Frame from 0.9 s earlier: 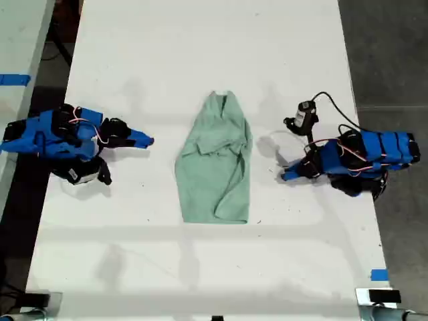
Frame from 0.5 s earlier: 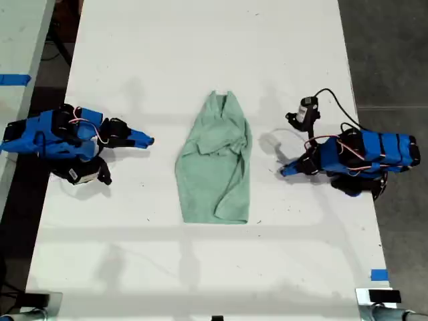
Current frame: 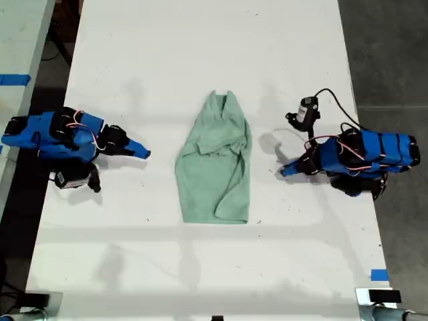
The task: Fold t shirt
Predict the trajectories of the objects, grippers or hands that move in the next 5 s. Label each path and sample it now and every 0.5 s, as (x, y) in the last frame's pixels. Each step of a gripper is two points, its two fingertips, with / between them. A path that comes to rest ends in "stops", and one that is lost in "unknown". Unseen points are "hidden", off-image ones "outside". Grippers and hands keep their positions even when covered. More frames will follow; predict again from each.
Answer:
green cloth shirt: (216, 165) (216, 165) (216, 165) (213, 165) (204, 165) (206, 162) stops
robot's left gripper: (149, 157)/(149, 157) (153, 170)/(164, 169) (182, 194)/(200, 193) (189, 200)/(190, 200) (167, 188)/(167, 188) (187, 181)/(188, 181) (208, 197)/(219, 199) (187, 181)/(202, 182) (147, 172)/(151, 171) (147, 171)/(149, 171) (145, 164)/(145, 164)

